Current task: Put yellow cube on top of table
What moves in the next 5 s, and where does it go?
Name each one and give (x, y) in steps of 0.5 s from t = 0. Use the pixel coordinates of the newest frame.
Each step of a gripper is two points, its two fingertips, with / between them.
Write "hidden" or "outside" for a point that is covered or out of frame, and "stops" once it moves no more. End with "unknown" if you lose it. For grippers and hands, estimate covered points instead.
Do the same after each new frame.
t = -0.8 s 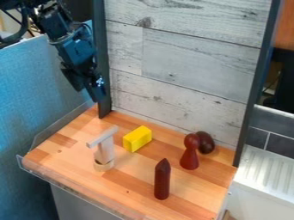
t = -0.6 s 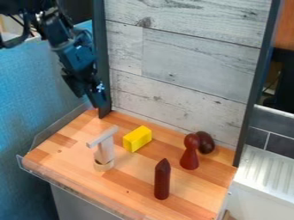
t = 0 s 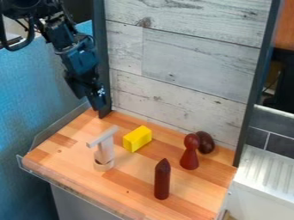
thin wooden plank block: (103, 137) (103, 137) (103, 137) (103, 137) (103, 137) (103, 137) (103, 137) (103, 137) (105, 133) (110, 123) (115, 113)
black robot gripper: (98, 109)/(81, 97) (96, 124)/(80, 111) (99, 136)/(84, 122) (105, 137)/(90, 125) (104, 135)/(93, 128) (108, 139)/(92, 127) (107, 140)/(94, 130) (106, 142)/(95, 133) (107, 139)/(98, 131) (112, 128)/(103, 122) (116, 117)/(108, 113)

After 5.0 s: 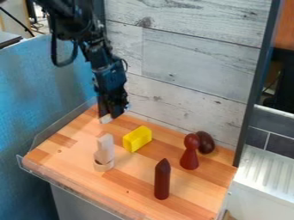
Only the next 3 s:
thin wooden plank block: (115, 113) (120, 121) (127, 124) (133, 127) (136, 128) stops
black robot gripper: (116, 117)/(108, 113) (121, 124)/(114, 120) (126, 128)/(120, 123) (132, 132)/(126, 127) (135, 132)/(129, 128) (137, 133)/(130, 128) (141, 135)/(129, 129)

